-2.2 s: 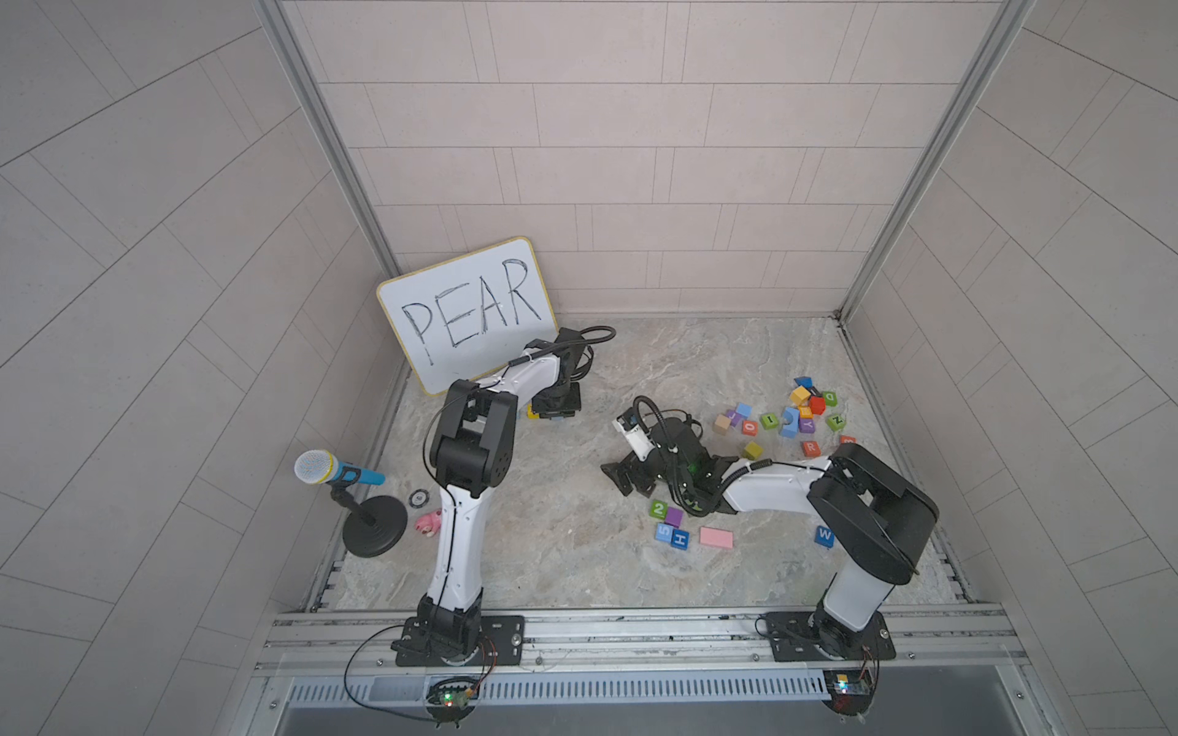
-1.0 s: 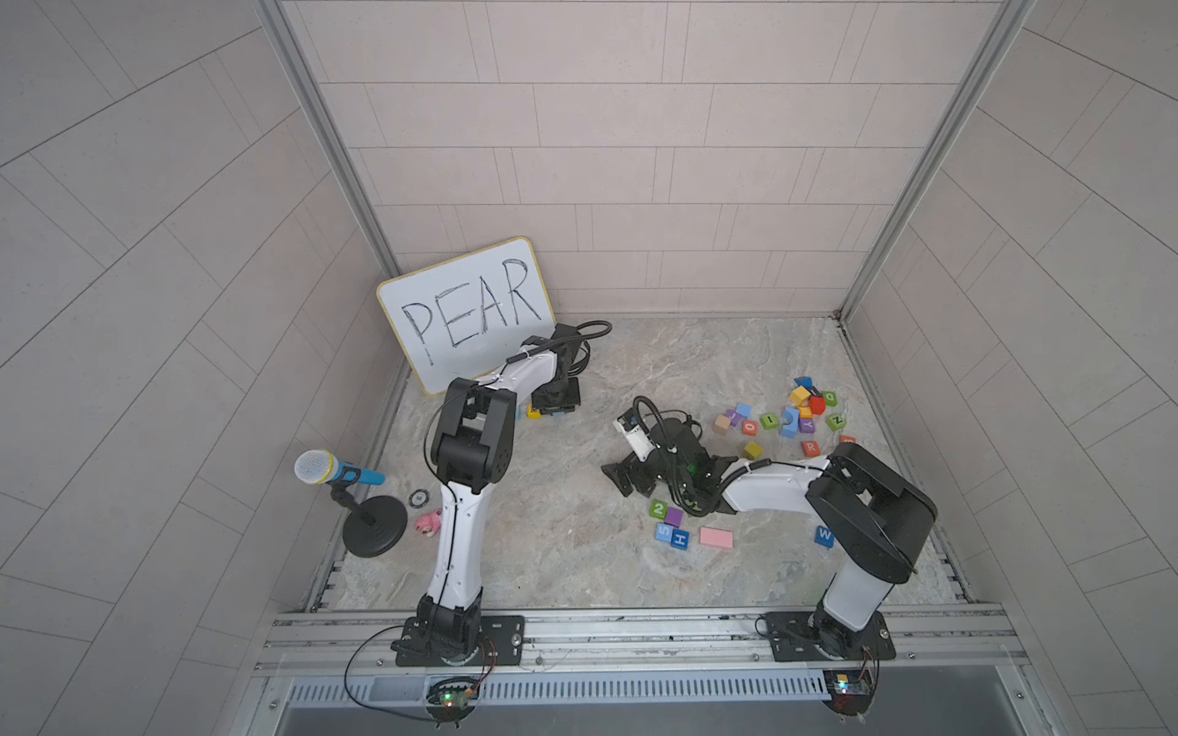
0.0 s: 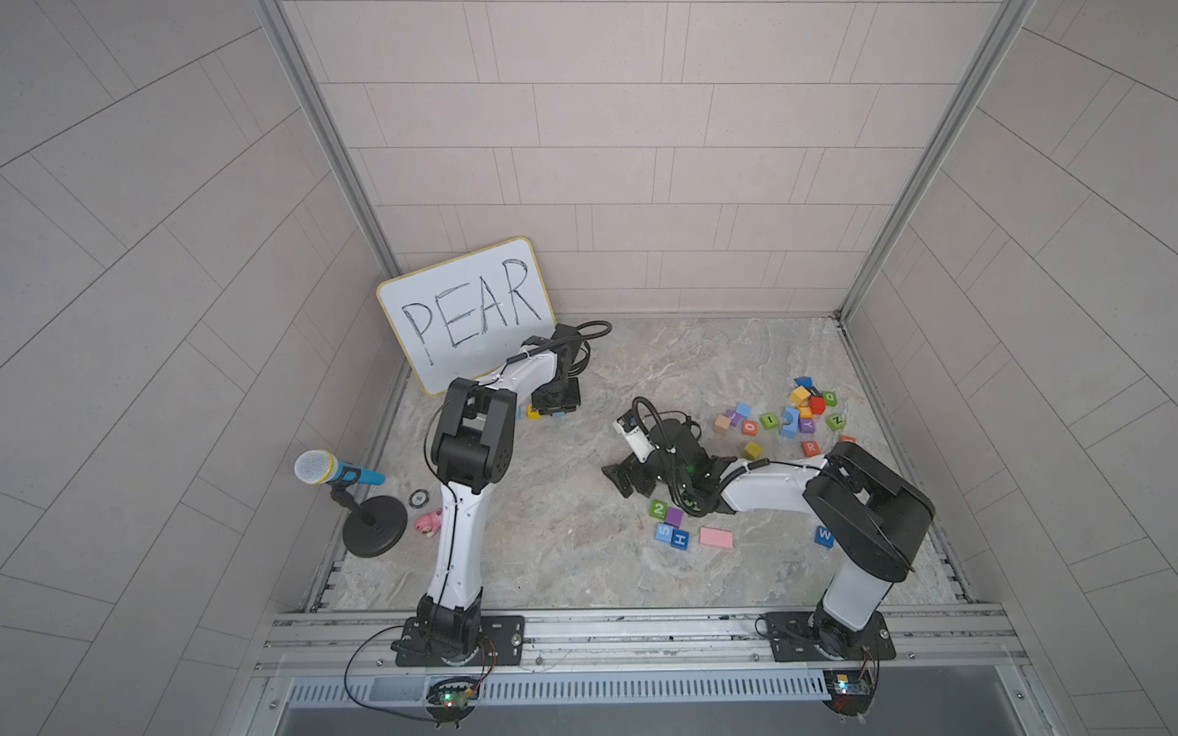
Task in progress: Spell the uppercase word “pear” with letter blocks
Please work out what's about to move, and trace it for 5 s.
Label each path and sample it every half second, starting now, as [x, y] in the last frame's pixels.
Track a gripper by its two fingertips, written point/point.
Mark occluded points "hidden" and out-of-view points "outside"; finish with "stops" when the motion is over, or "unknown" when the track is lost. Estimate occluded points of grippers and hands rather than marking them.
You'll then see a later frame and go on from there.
left gripper: [545, 407]/[571, 405] [545, 407]/[571, 405] [545, 407]/[571, 405] [545, 407]/[571, 405] [544, 406]/[570, 404] [546, 405]/[572, 403] [568, 423]/[593, 422] [609, 449]/[635, 452] [621, 447]/[646, 451] stops
right gripper: [624, 489]/[609, 469] [624, 489]/[609, 469] [624, 489]/[609, 469] [624, 489]/[609, 469] [624, 489]/[610, 469] [636, 486]/[623, 465] [693, 468]/[685, 444] [761, 447]/[763, 424] [789, 438]/[796, 416] [799, 451]/[806, 431] [804, 454]/[810, 436]

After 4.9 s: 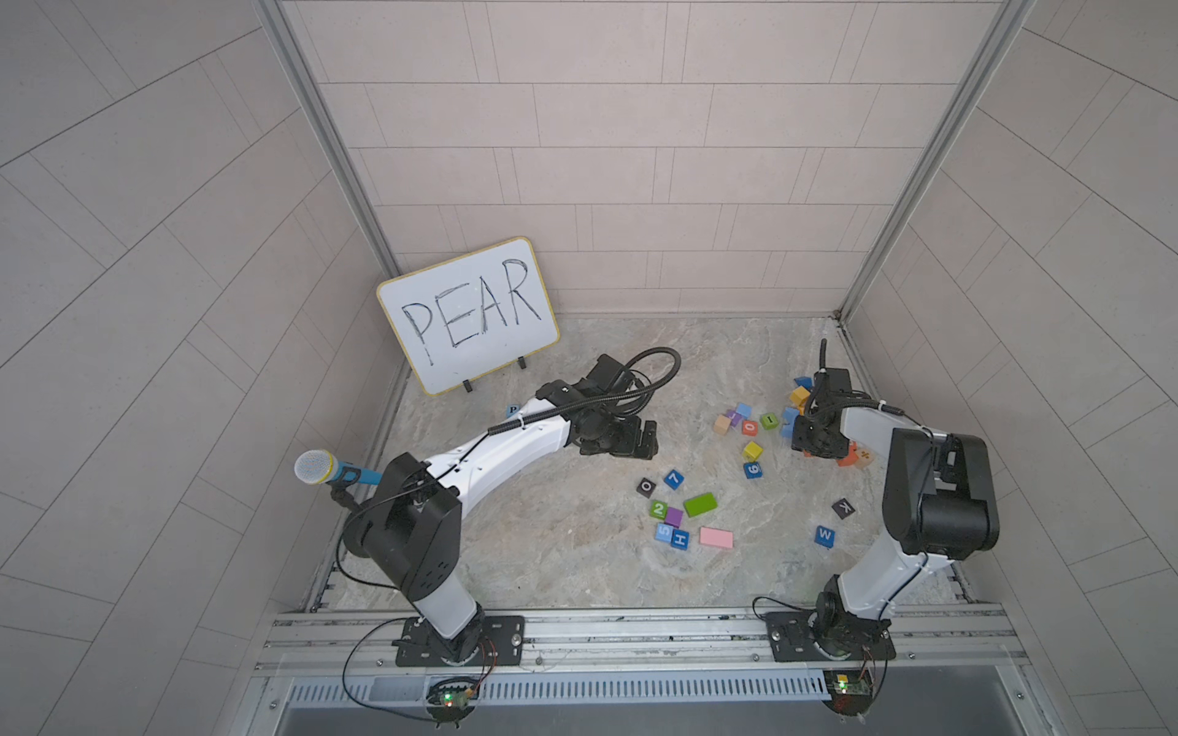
left gripper: [622, 447]/[648, 451] [621, 449]/[646, 452] [620, 449]/[646, 453] [617, 449]/[643, 453] [588, 435]/[614, 434] [563, 431]/[588, 426] [540, 429]/[564, 421] [530, 429]/[554, 420] stops
right gripper: [804, 454]/[810, 436] [803, 453]/[808, 438] [803, 453]/[808, 438] [804, 451]/[810, 436] [780, 430]/[784, 415] [710, 425]/[712, 410] [633, 422]/[632, 408] [592, 420]/[590, 406] [581, 417]/[579, 403] stops

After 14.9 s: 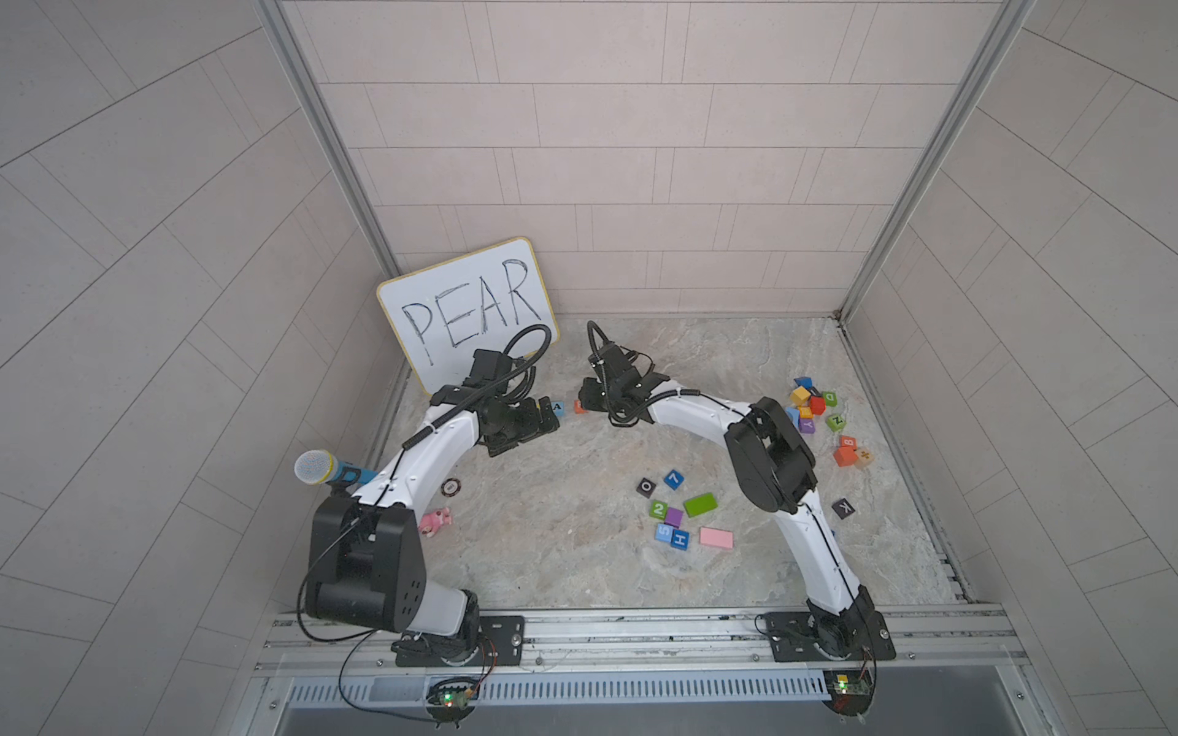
left gripper: [526, 432]/[550, 423] [515, 443]/[540, 435] [507, 447]/[532, 441] [505, 442]/[531, 435] [501, 431]/[526, 425] [486, 421]/[512, 420] [482, 425]/[508, 425] [477, 427]/[503, 427] stops
right gripper: [585, 405]/[587, 388] [644, 432]/[642, 413] [696, 448]/[693, 428] [735, 455]/[732, 435] [764, 462]/[762, 442] [771, 449]/[771, 429] [775, 445]/[775, 425] [771, 443]/[771, 423] [760, 440]/[762, 421] stops

